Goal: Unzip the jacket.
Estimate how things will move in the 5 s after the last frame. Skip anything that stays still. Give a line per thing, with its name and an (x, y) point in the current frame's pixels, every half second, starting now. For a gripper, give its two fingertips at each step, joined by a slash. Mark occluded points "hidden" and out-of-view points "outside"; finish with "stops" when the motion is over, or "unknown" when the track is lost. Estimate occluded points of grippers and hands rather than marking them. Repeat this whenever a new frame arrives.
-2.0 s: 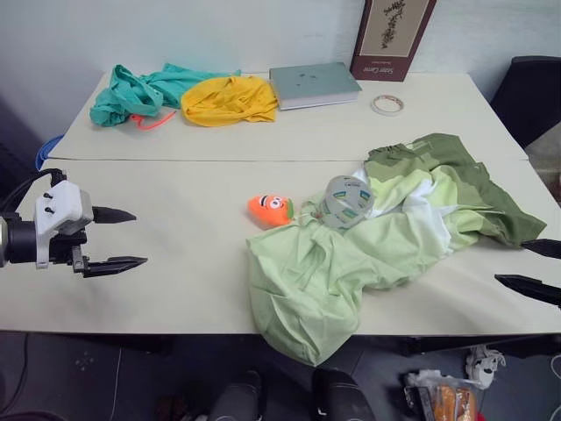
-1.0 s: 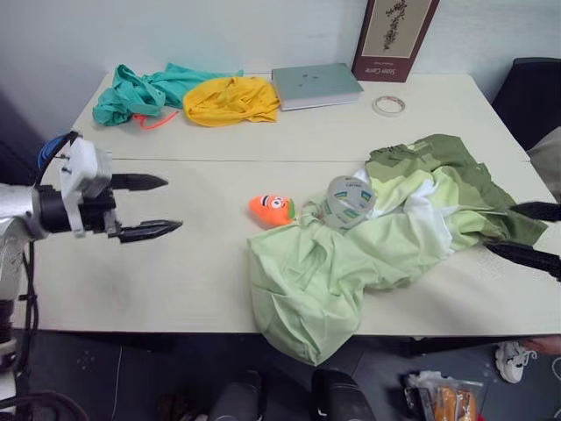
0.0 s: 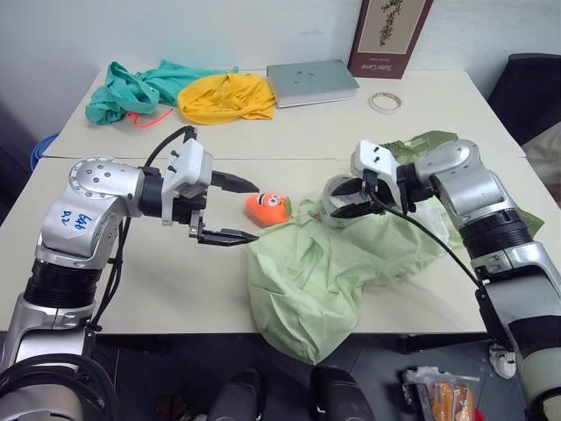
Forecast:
green and white hooded jacket: (378, 236) (378, 236) (378, 236) (381, 236) (382, 237) (384, 238) (386, 239) (361, 236) (331, 231) (315, 226) (303, 224)
large clear tape roll: (344, 201) (345, 200) (342, 192) (411, 213) (487, 248) (549, 278) stops
orange carrot plush zipper charm: (268, 209) (268, 208) (268, 208) (273, 208) (274, 208) (275, 209) (276, 208) (273, 197) (261, 186) (248, 178) (239, 173)
left gripper: (259, 190)/(259, 238) (266, 190)/(266, 238) (275, 191)/(273, 240) (288, 216)/(279, 265) (294, 244)/(277, 293) (297, 271)/(273, 318) (290, 298)/(276, 313) (196, 259)/(191, 268) (179, 216)/(175, 237) (180, 173)/(176, 210) (228, 190)/(217, 235)
right gripper: (331, 194)/(330, 215) (335, 202)/(330, 224) (342, 193)/(327, 209) (406, 210)/(394, 220) (476, 236)/(468, 241) (536, 253)/(532, 255) (504, 253)/(498, 299) (483, 258)/(475, 302) (475, 253)/(466, 296) (462, 250)/(453, 291) (448, 252)/(440, 288)

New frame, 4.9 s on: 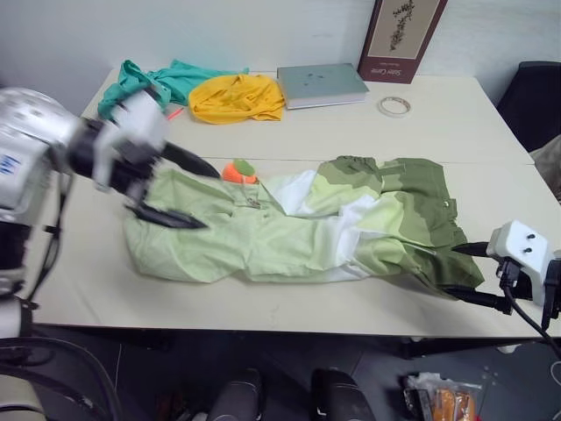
green and white hooded jacket: (303, 224) (302, 224) (296, 233) (295, 245) (295, 249) stops
orange carrot plush zipper charm: (239, 173) (240, 173) (235, 178) (229, 186) (226, 188) (226, 188) (226, 188) (225, 188) (223, 188) (226, 188) (227, 187)
left gripper: (221, 176)/(209, 227) (258, 245)/(251, 268) (244, 276)/(239, 284) (231, 282)/(225, 291) (235, 269)/(230, 291) (246, 232)/(241, 265) (254, 214)/(249, 251) (256, 213)/(250, 250) (259, 213)/(254, 251) stops
right gripper: (451, 249)/(442, 289) (437, 265)/(432, 281) (437, 296)/(433, 301) (442, 307)/(438, 325) (432, 296)/(428, 323) (411, 281)/(408, 300) (401, 276)/(400, 284) (436, 281)/(431, 307) (429, 270)/(429, 298) (430, 271)/(428, 296) (442, 269)/(437, 289)

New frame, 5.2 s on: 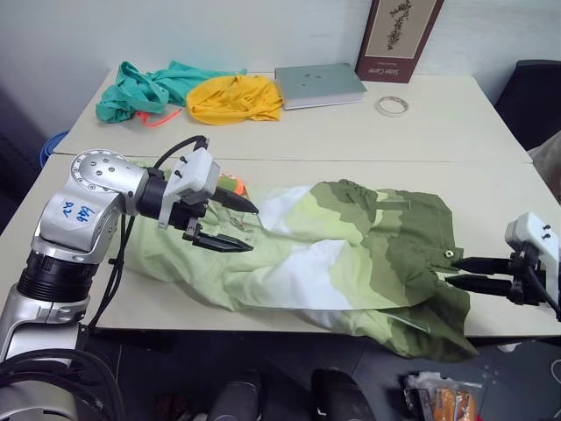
green and white hooded jacket: (298, 251) (299, 251) (301, 255) (304, 261) (305, 264) (300, 262) (294, 260) (290, 258) (289, 255) stops
orange carrot plush zipper charm: (227, 187) (229, 187) (230, 187) (230, 187) (230, 187) (226, 186) (222, 186) (218, 186) (215, 187) (211, 188) (218, 187)
left gripper: (259, 211)/(254, 248) (260, 210)/(256, 247) (260, 209)/(256, 246) (260, 209)/(255, 245) (260, 209)/(255, 245) (251, 208)/(247, 244) (242, 207)/(239, 243) (235, 204)/(233, 239) (218, 182)/(220, 203) (202, 160)/(208, 167) (218, 173)/(219, 180)
right gripper: (451, 264)/(444, 280) (428, 264)/(418, 274) (419, 291)/(409, 304) (406, 333)/(399, 354) (390, 365)/(394, 395) (363, 310)/(364, 332) (335, 255)/(334, 270) (311, 208)/(308, 214) (322, 194)/(318, 209) (333, 180)/(329, 203) (327, 202)/(323, 228)

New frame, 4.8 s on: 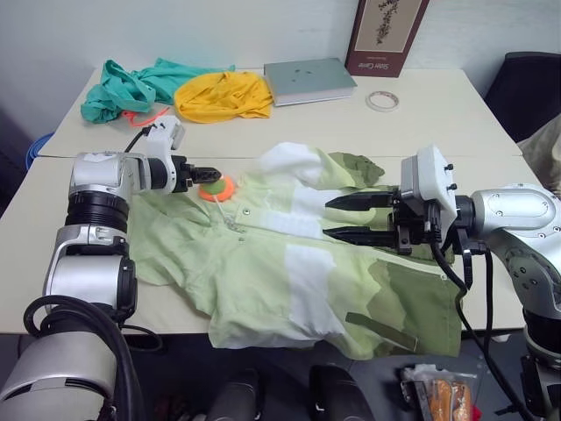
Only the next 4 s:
large clear tape roll: hidden hidden (540, 271) hidden (550, 279) (543, 274) (541, 271) (538, 269) (536, 268)
orange carrot plush zipper charm: (216, 188) (219, 187) (272, 194) (297, 240) (297, 240) (290, 239) (391, 241) (491, 242) (559, 236)
left gripper: (216, 171)/(222, 176) (219, 177)/(216, 185) (270, 182)/(268, 189) (309, 216)/(304, 247) (257, 210)/(249, 246) (256, 229)/(251, 249) (252, 228)/(248, 248) (248, 228)/(245, 246) (245, 228)/(242, 246)
right gripper: (325, 205)/(323, 232) (330, 196)/(324, 222) (352, 208)/(345, 231) (363, 228)/(353, 264) (310, 219)/(304, 260) (295, 224)/(293, 247) outside outside outside

